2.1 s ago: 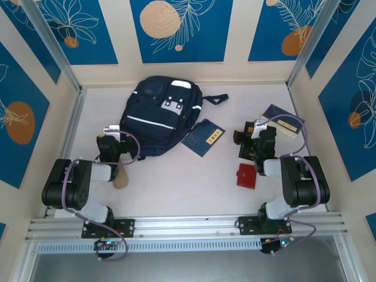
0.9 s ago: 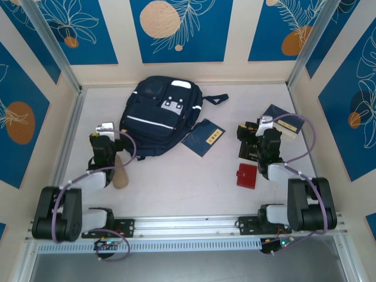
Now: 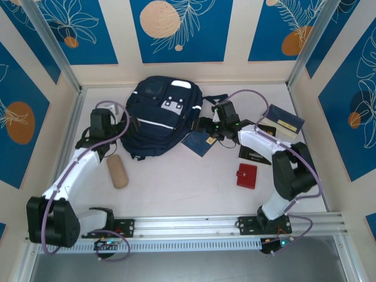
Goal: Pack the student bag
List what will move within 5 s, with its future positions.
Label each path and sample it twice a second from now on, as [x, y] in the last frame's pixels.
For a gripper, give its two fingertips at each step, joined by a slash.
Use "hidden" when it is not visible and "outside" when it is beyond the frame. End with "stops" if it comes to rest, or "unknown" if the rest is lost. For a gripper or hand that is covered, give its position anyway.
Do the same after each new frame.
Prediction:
navy backpack: [162, 116] [162, 116] [162, 116] [162, 116] [163, 115] [170, 117] [175, 119] stops
thin blue book with yellow label: [203, 137] [203, 137] [204, 139] [204, 139] [204, 139] [204, 139] [205, 140] [206, 141] [208, 141] [211, 142] [211, 142]
left gripper: [115, 115]/[139, 122] [151, 120]/[163, 130] [167, 122]/[172, 132] [175, 128]/[170, 138] [176, 132]/[172, 138] [181, 134]/[178, 138] [181, 136]/[178, 138] [177, 135]/[175, 138] [177, 136]/[175, 138] [177, 135]/[174, 137] [174, 130]/[172, 133]
right gripper: [192, 127]/[207, 135] [183, 133]/[199, 141] [197, 138]/[212, 148] [211, 135]/[226, 144] [208, 133]/[223, 143] [213, 132]/[227, 142] [212, 133]/[225, 142] [209, 141]/[220, 148] [216, 143]/[223, 148] [222, 142]/[225, 145] [206, 133]/[209, 138]

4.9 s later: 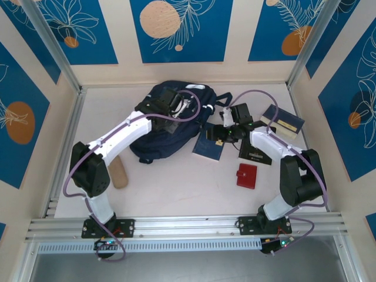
navy backpack: [173, 119] [172, 120] [173, 120] [174, 120] [175, 121] [179, 121] [182, 122] [184, 122] stops
left gripper: [175, 130]/[172, 133] [172, 129]/[170, 132] [175, 128]/[173, 131] [178, 127]/[176, 129] [181, 127]/[179, 129] [183, 131]/[181, 133] [185, 136]/[182, 137] [186, 137]/[183, 139] [183, 132]/[181, 134] stops
right gripper: [207, 134]/[210, 139] [201, 127]/[201, 130] [196, 135]/[197, 138] [192, 143]/[193, 146] [190, 149]/[191, 152] [200, 147]/[201, 150] [210, 146]/[210, 149] [210, 147]/[211, 150] [190, 153]/[192, 155] [206, 131]/[216, 142] [203, 130]/[212, 140]

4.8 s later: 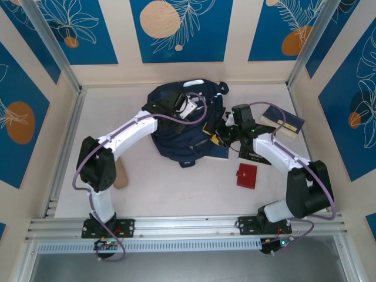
navy backpack: [186, 120] [185, 120] [185, 121] [183, 121] [180, 121] [177, 120] [177, 120] [178, 119] [179, 119] [181, 120] [185, 123]
left gripper: [182, 130]/[179, 133] [181, 131]/[179, 134] [181, 132]/[178, 134] [179, 127]/[174, 135] [180, 133]/[177, 143] [184, 146]/[184, 154] [182, 149]/[182, 153] [177, 152]/[177, 155] [169, 153]/[169, 155] [161, 152]/[161, 155] [157, 150]/[155, 157]
right gripper: [203, 130]/[212, 140] [202, 130]/[213, 140] [202, 131]/[208, 137] [198, 132]/[201, 134] [192, 131]/[194, 133] [188, 130]/[190, 132] [188, 130]/[190, 132] [191, 130]/[194, 132] [197, 131]/[199, 133] [202, 134]/[205, 137] [211, 137]/[214, 140]

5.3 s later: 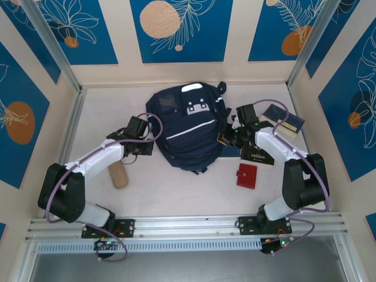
navy backpack: [189, 126] [189, 126] [189, 126] [189, 126] [189, 126] [189, 125] [190, 122] [190, 122] [178, 123] [167, 130] [165, 132]
left gripper: [153, 145]/[152, 153] [170, 147]/[172, 157] [172, 149]/[173, 158] [174, 150]/[174, 158] [169, 150]/[168, 155] [160, 148]/[159, 150] [155, 139]/[154, 141] [153, 136]/[153, 139] [141, 136]/[141, 139] [123, 136]/[126, 145] [136, 124]/[145, 134]
right gripper: [217, 139]/[220, 142] [216, 139]/[219, 142] [216, 139]/[219, 142] [216, 139]/[219, 142] [217, 139]/[219, 141] [218, 139]/[220, 141] [215, 139]/[218, 141] [217, 138]/[220, 140] [205, 139]/[207, 141] [192, 142]/[202, 146] [204, 131]/[218, 137]

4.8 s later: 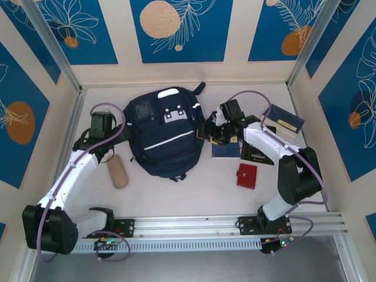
navy backpack: [164, 132] [165, 132] [156, 134] [150, 137] stops
thin blue book with yellow label: [226, 140] [226, 140] [226, 140] [223, 142] [212, 150] [206, 155] [206, 155] [206, 155] [205, 155] [207, 151] [204, 135]
tan glasses case: [117, 172] [117, 172] [117, 172] [106, 176] stops
left gripper: [120, 125]/[130, 135] [160, 122]/[168, 132] [147, 130]/[154, 139] [146, 130]/[152, 137] [180, 133]/[182, 142] [203, 140]/[202, 150] [203, 144]/[202, 154] [203, 146]/[202, 156] [203, 146]/[202, 156] [207, 140]/[205, 151] [179, 119]/[156, 130]
right gripper: [197, 136]/[211, 142] [215, 123]/[228, 130] [221, 120]/[231, 127] [222, 131]/[233, 135] [215, 142]/[226, 145] [212, 147]/[223, 150] [212, 150]/[222, 153] [213, 151]/[220, 155] [214, 149]/[216, 151] [215, 145]/[217, 147] [212, 127]/[213, 130]

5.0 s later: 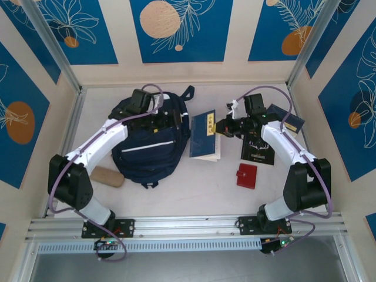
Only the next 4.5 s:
navy backpack: [149, 137] [149, 137] [149, 137] [149, 137] [149, 137] [149, 137] [149, 137] [149, 137] [152, 136] [160, 134]
thin blue book with yellow label: [204, 135] [184, 123] [179, 119] [173, 113] [166, 104] [168, 103] [189, 107] [210, 112] [216, 116] [227, 118]
left gripper: [179, 119]/[156, 130] [179, 115]/[159, 132] [172, 111]/[162, 120] [165, 106]/[164, 108] [160, 99]/[158, 101] [158, 101]/[156, 104] [156, 116]/[157, 123] [154, 130]/[157, 141] [174, 147]/[171, 157] [187, 149]/[183, 156]
right gripper: [212, 127]/[213, 130] [195, 117]/[196, 119] [198, 116]/[202, 124] [197, 116]/[202, 130] [179, 115]/[181, 134] [178, 111]/[178, 125] [197, 115]/[198, 123] [215, 118]/[217, 120] [220, 121]/[222, 123] [231, 124]/[233, 126]

